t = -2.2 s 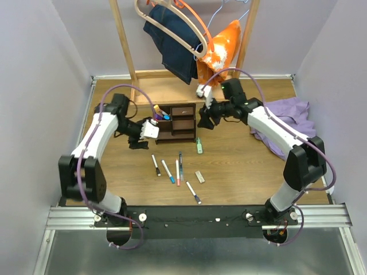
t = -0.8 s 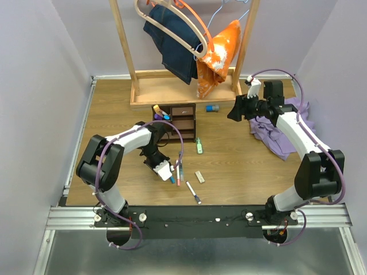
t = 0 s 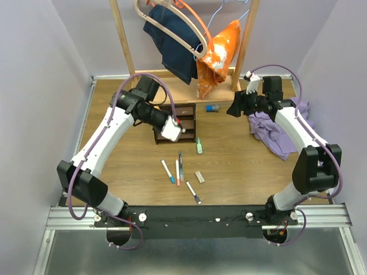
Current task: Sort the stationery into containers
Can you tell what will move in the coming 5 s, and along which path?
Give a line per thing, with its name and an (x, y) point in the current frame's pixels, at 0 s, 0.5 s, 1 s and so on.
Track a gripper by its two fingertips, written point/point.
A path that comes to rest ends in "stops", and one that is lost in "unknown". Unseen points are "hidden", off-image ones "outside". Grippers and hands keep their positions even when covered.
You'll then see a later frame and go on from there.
white marker with black cap: hidden (171, 87) (174, 92) (172, 97) (168, 104) (165, 112) stops
robot's left gripper: (181, 129)/(181, 129) (173, 80)/(173, 80) (177, 84)/(177, 85) (174, 88)/(174, 88) (171, 96)/(171, 97) (167, 99)/(169, 102) (166, 90)/(169, 99) (181, 170)/(173, 180) (194, 186)/(185, 193) (200, 188)/(194, 194) (200, 194)/(195, 199)

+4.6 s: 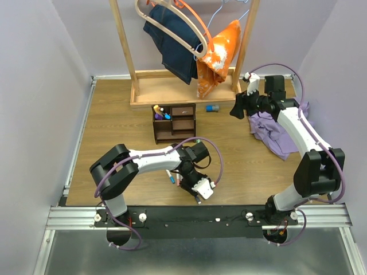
white marker with dark blue cap: (193, 192) (194, 192) hidden hidden hidden hidden (173, 96) (173, 101) (174, 106) (183, 134) (192, 162)
robot's left gripper: (200, 190)/(194, 196) (201, 194)/(196, 199) (203, 196)/(200, 200) (205, 197)/(204, 199) (206, 140)/(205, 141) (177, 88)/(178, 89) (176, 86)/(176, 87) (169, 96)/(170, 96) (164, 100)/(165, 101) (163, 103)/(165, 105) (159, 94)/(162, 100)
robot's right gripper: (231, 113)/(241, 107) (231, 115)/(241, 110) (230, 118)/(241, 113) (230, 121)/(240, 116) (230, 117)/(241, 112) (228, 107)/(238, 103) (227, 106)/(237, 101) (229, 114)/(239, 110) (229, 117)/(239, 113) (229, 118)/(239, 114) (205, 133)/(210, 123)

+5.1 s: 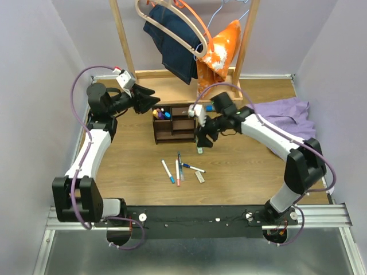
white marker with dark blue cap: (194, 168) (194, 168) (194, 168) (194, 163) (179, 119) (165, 104) (162, 103) (164, 106) (166, 108) (167, 106) (169, 109)
robot's left gripper: (154, 91)/(159, 98) (130, 115)/(142, 122) (127, 121)/(140, 127) (127, 119)/(139, 125) (123, 114)/(136, 120) (123, 110)/(136, 116) (125, 109)/(137, 115) (125, 107)/(137, 113) (126, 110)/(138, 116) (127, 113)/(139, 119) (128, 113)/(140, 119)
robot's right gripper: (198, 145)/(201, 135) (184, 170)/(186, 158) (182, 167)/(183, 158) (185, 167)/(186, 163) (165, 121)/(165, 119) (159, 104)/(160, 103) (156, 98)/(156, 96) (161, 99)/(162, 98) (163, 103)/(163, 102) (166, 100)/(166, 99) (169, 103)/(170, 103)

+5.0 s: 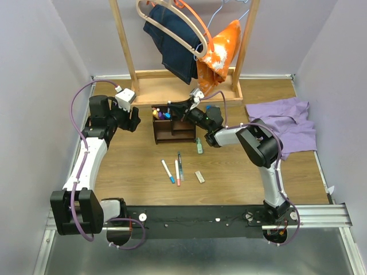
white marker with light blue cap: (168, 171) (168, 171) (168, 171) (168, 171) hidden hidden hidden hidden (176, 101) (174, 91) (172, 100)
robot's left gripper: (128, 114)/(140, 119) (128, 112)/(142, 120) (147, 119)/(158, 136) (173, 161)/(169, 176) (174, 175)/(168, 180) (175, 177)/(171, 180) (172, 179)/(171, 180) (177, 153)/(176, 154) (183, 94)/(183, 95) (176, 81)/(176, 82) (174, 92)/(174, 92)
robot's right gripper: (169, 104)/(170, 103) (168, 107)/(173, 102) (180, 92)/(186, 87) (207, 125)/(215, 120) (217, 123)/(226, 116) (222, 122)/(231, 116) (222, 122)/(231, 116) (219, 122)/(228, 116) (215, 114)/(224, 108) (211, 109)/(219, 103) (208, 105)/(216, 100)

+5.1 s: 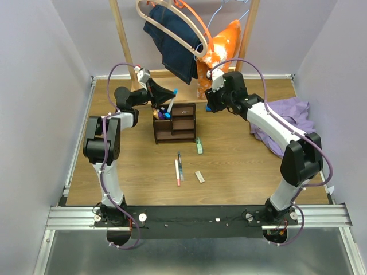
white marker with light blue cap: (171, 101) (170, 108) (168, 113) stops
robot's left gripper: (174, 92)/(174, 93) (171, 102)/(171, 102) (168, 98)/(171, 106) (149, 72)/(160, 89) (126, 104)/(144, 114) (104, 119)/(123, 121) (97, 120)/(116, 118) (100, 124)/(118, 121) stops
robot's right gripper: (208, 105)/(216, 100) (208, 109)/(215, 104) (206, 109)/(213, 104) (192, 128)/(197, 120) (188, 152)/(182, 143) (179, 172)/(170, 168) (174, 176)/(167, 174) (178, 176)/(170, 174) (179, 177)/(172, 175) (176, 181)/(174, 181) (147, 168)/(147, 168)

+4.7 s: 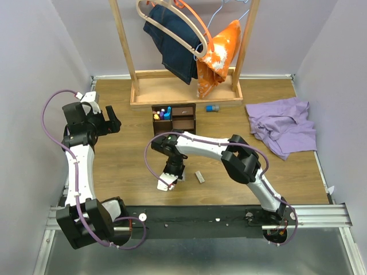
white marker with pink cap: hidden hidden (147, 98) (155, 90) (157, 99) (159, 106) (161, 109) stops
robot's left gripper: (101, 125)/(119, 122) (102, 119)/(120, 118) (108, 117)/(126, 118) (114, 114)/(130, 115) (114, 111)/(129, 111) (116, 110)/(130, 110) (116, 108)/(130, 108) (116, 105)/(133, 111) (117, 111)/(134, 119) (119, 115)/(136, 123) (119, 116)/(136, 124)
robot's right gripper: (174, 182)/(174, 182) (133, 154)/(133, 154) (148, 82)/(148, 82) (154, 88)/(154, 88) (154, 96)/(154, 96) (158, 105)/(158, 103) (160, 109)/(163, 101) (178, 123)/(178, 111) (185, 172)/(177, 167) (186, 173)/(179, 170) (186, 174)/(181, 172)

